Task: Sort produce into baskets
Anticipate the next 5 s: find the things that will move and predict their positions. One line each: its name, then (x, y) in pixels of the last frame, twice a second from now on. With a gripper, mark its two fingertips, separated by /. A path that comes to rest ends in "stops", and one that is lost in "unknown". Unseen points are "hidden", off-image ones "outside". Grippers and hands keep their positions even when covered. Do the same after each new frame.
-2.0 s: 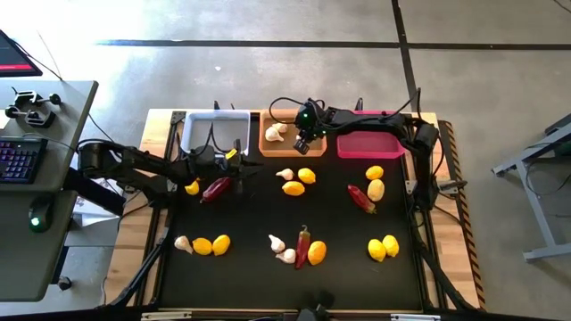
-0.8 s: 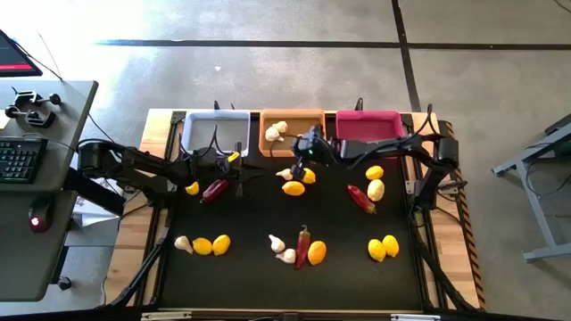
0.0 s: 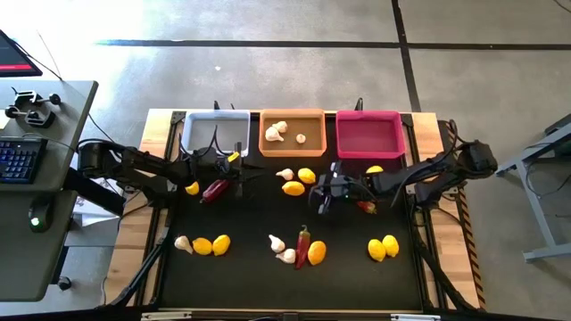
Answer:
white garlic bulb: (277, 243) (277, 243) (277, 243) (277, 243) (277, 244) (280, 226) (289, 144) (281, 136) (280, 144) (279, 143) (274, 145)
left gripper: (264, 175)/(266, 169) (253, 192)/(257, 185) (252, 219)/(260, 210) (263, 241)/(272, 231) (272, 247)/(279, 238) (277, 231)/(284, 222) (288, 149)/(291, 139) (280, 142)/(284, 132) (278, 150)/(284, 137) (275, 151)/(281, 137) (262, 161)/(266, 148)

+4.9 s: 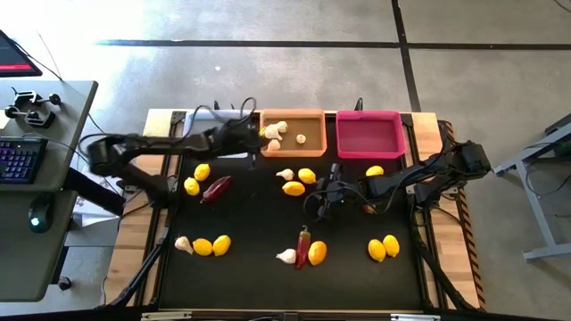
white garlic bulb: (183, 243) (183, 243) (183, 243) (183, 243) (183, 243) (181, 243) (178, 241) (175, 235) (209, 230) (249, 208) (281, 184)
left gripper: (267, 154)/(269, 142) (245, 186)/(251, 175) (224, 204)/(233, 198) (202, 221)/(214, 222) (183, 236)/(198, 242) (176, 237)/(190, 245) (173, 237)/(183, 244) (170, 232)/(179, 239) (204, 230)/(214, 235) (244, 210)/(254, 206) (279, 189)/(286, 181)
right gripper: (317, 197)/(320, 185) (312, 193)/(316, 180) (310, 191)/(314, 179) (308, 189)/(312, 177) (307, 188)/(310, 176) (307, 188)/(310, 176) (307, 188)/(310, 176) (307, 188)/(310, 176) (309, 189)/(312, 177) (306, 192)/(309, 178) (299, 190)/(303, 176)

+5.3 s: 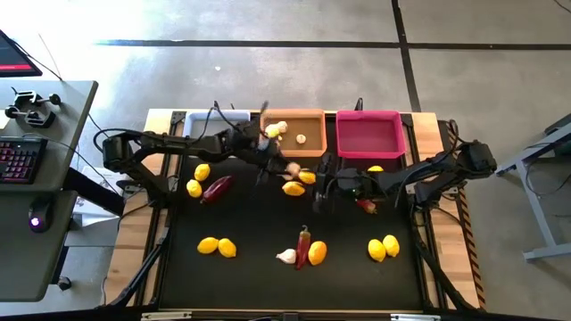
white garlic bulb: (293, 169) (292, 156) (292, 153) (292, 155) (293, 156) (296, 152) (304, 135) (303, 123) (298, 124) stops
left gripper: (291, 175)/(296, 166) (291, 161)/(294, 152) (291, 158)/(294, 150) (290, 161)/(294, 151) (289, 162)/(294, 150) (285, 161)/(291, 145) stops
right gripper: (296, 183)/(301, 169) (296, 173)/(296, 157) (296, 170)/(294, 152) (295, 167)/(294, 153) (295, 162)/(294, 154) (295, 156)/(296, 150) (301, 139)/(304, 131) (300, 128)/(303, 119) (296, 128)/(299, 119) (295, 132)/(300, 120) (298, 146)/(303, 132)

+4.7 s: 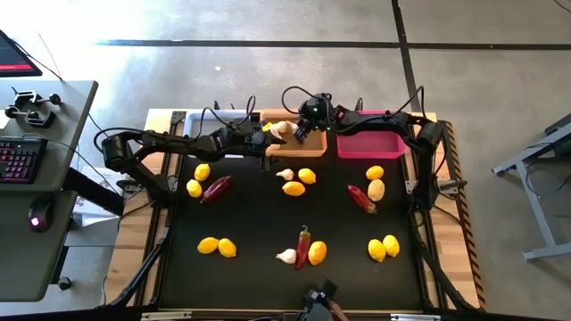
white garlic bulb: (287, 256) (287, 256) (287, 256) (287, 256) (287, 256) (287, 256) (287, 256) (286, 254) (283, 250) (289, 212) (297, 166)
left gripper: (281, 160)/(287, 143) (281, 160)/(287, 143) (281, 160)/(287, 143) (280, 160)/(286, 144) (277, 159)/(283, 143) (276, 158)/(282, 142) (276, 158)/(282, 142) (276, 158)/(282, 142) (276, 158)/(282, 142) (274, 153)/(278, 137) (272, 147)/(273, 131)
right gripper: (294, 133)/(301, 119) (300, 154)/(305, 141) (306, 176)/(309, 162) (305, 203)/(307, 189) (291, 241)/(290, 227) (287, 258)/(285, 244) (287, 261)/(285, 247) (286, 260)/(285, 248) (285, 256)/(283, 246) (290, 218)/(289, 208) (297, 171)/(298, 161)

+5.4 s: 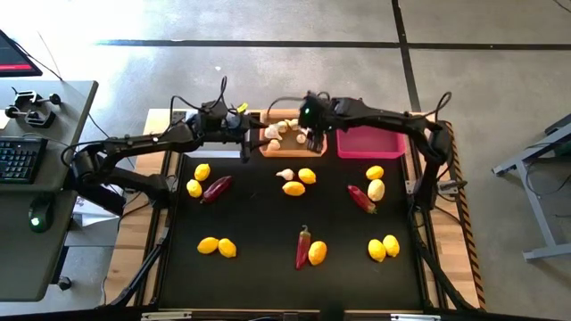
white garlic bulb: (285, 174) (285, 174) (285, 174) (285, 174) (285, 174) (285, 174) (285, 174) (285, 174) (285, 172) (289, 147) (302, 134)
left gripper: (270, 142)/(269, 126) (273, 148)/(272, 132) (276, 149)/(277, 135) (281, 152)/(285, 149) (276, 173)/(281, 167) (271, 190)/(277, 182) (268, 190)/(271, 185) stops
right gripper: (302, 134)/(304, 124) (310, 127)/(314, 117) (310, 129)/(314, 119) (308, 134)/(313, 120) (300, 143)/(304, 129) (292, 154)/(295, 140) (286, 175)/(289, 161) (285, 179)/(288, 167) (285, 177)/(287, 167) (289, 152)/(292, 142) (301, 139)/(305, 129)

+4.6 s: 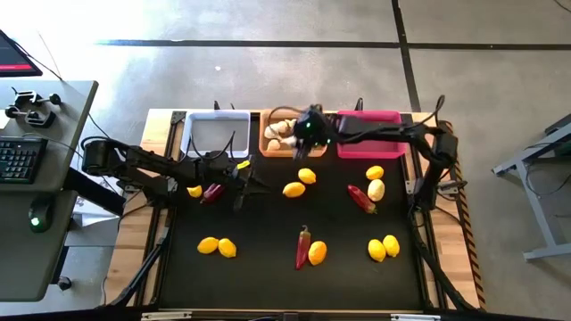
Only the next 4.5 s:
white garlic bulb: (290, 141) (305, 132) (309, 133) hidden hidden (313, 139) stops
left gripper: (269, 193)/(272, 187) (269, 193)/(272, 187) (269, 193)/(272, 187) (269, 193)/(272, 187) (269, 192)/(271, 186) (269, 192)/(271, 186) (276, 182)/(279, 176) stops
right gripper: (290, 146)/(293, 136) (304, 137)/(308, 128) (308, 138)/(311, 128) (310, 144)/(315, 129) (309, 139)/(313, 125) (316, 155)/(320, 146) (331, 156)/(332, 151) (332, 152)/(334, 148) stops

